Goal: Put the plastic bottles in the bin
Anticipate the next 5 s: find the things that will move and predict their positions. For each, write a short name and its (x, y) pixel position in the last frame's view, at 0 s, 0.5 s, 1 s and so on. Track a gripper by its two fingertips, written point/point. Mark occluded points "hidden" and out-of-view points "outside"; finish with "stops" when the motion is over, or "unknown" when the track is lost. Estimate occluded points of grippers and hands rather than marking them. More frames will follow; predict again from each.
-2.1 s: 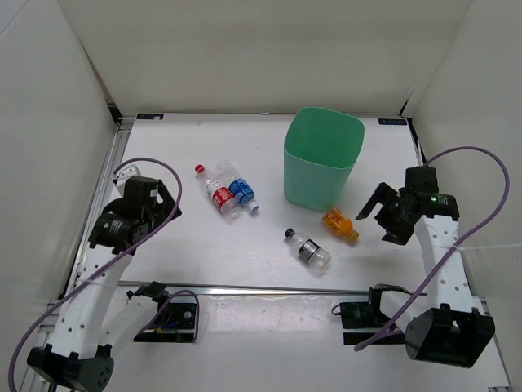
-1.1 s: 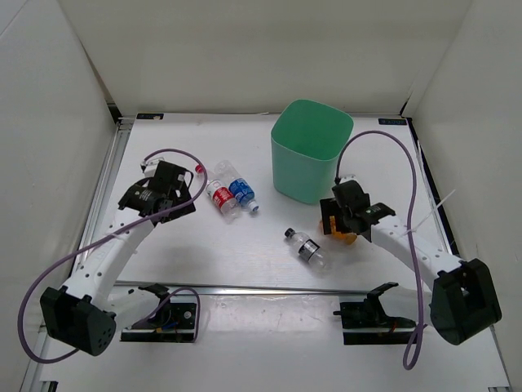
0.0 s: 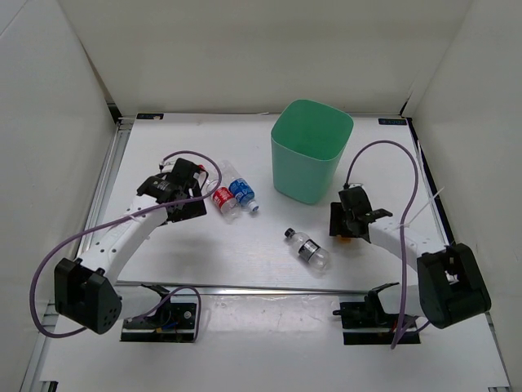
orange bottle: (345, 226) (352, 206) (354, 170) (327, 113) (298, 150) (303, 157) (302, 160) (302, 160) (302, 160) hidden (302, 160)
clear bottle with black label: (308, 249) (309, 249) (309, 249) (310, 248) (310, 248) (309, 248) (308, 248) (308, 248) (300, 214) (294, 149) (317, 135)
robot's left gripper: (167, 221)/(196, 214) (169, 224)/(197, 217) (170, 223)/(198, 216) (171, 221)/(199, 214) (170, 223)/(198, 216) (174, 224)/(202, 215) (178, 224)/(206, 215) (177, 230)/(204, 220) (178, 230)/(205, 220) (179, 226)/(207, 217) (183, 215)/(211, 208)
robot's right gripper: (334, 231)/(352, 232) (338, 233)/(357, 236) (353, 160)/(375, 168) (316, 120)/(336, 124) (322, 111)/(349, 117) (321, 216)/(347, 210) (304, 250)/(322, 233) (298, 260)/(312, 243) (303, 250)/(314, 239) (291, 135)/(308, 126) (304, 123)/(323, 117)

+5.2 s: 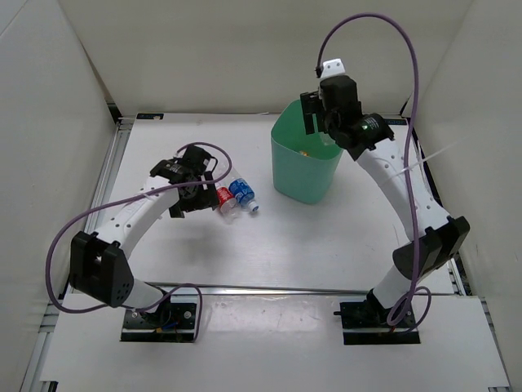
clear bottle with black label: (325, 131) (318, 166) hidden hidden hidden (317, 169) (317, 169) (317, 169) hidden hidden hidden
clear bottle with red label: (219, 193) (219, 193) (219, 193) (217, 194) (215, 200) (219, 93) (263, 73) (306, 106) (311, 134) (307, 147) (307, 147)
clear bottle with blue label: (237, 186) (237, 186) (237, 186) (239, 186) (241, 185) (234, 185) (229, 186) (227, 186) stops
robot's left gripper: (184, 215)/(212, 208) (180, 203)/(201, 186) (195, 196)/(214, 179) (206, 201)/(225, 186) (209, 204)/(222, 195) (208, 102)/(220, 89) (264, 73)/(273, 63) (299, 102)/(312, 89) (282, 121)/(300, 112) (209, 144)/(233, 135) (211, 180)/(234, 172)
robot's right gripper: (311, 119)/(342, 113) (316, 127)/(352, 123) (318, 138)/(354, 133) (318, 146)/(353, 140) (319, 153)/(354, 146) (363, 150)/(397, 161) (370, 174)/(399, 193) (370, 186)/(395, 207) (367, 186)/(391, 208) (365, 186)/(389, 207) (360, 183)/(385, 203)

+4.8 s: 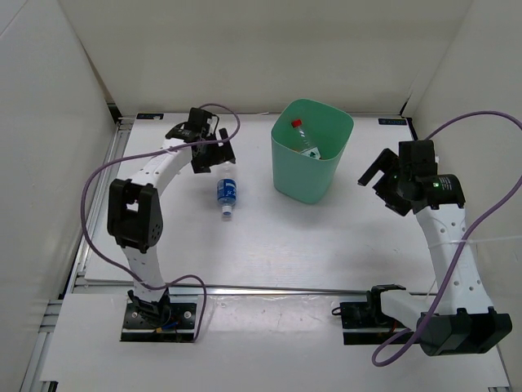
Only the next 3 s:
clear bottle with blue label: (227, 187) (223, 191) (233, 164) (278, 99) (307, 116) (323, 149) (312, 153)
robot's left gripper: (210, 170)/(233, 162) (213, 198)/(234, 191) (220, 162)/(237, 154) (271, 78)/(282, 68) (301, 119)/(317, 107) (276, 129)/(294, 120) (166, 171)/(193, 160)
robot's right gripper: (361, 182)/(386, 203) (360, 183)/(386, 202) (358, 183)/(384, 202) (357, 186)/(383, 204) (357, 186)/(382, 205) (356, 187)/(381, 206) (347, 182)/(373, 198)

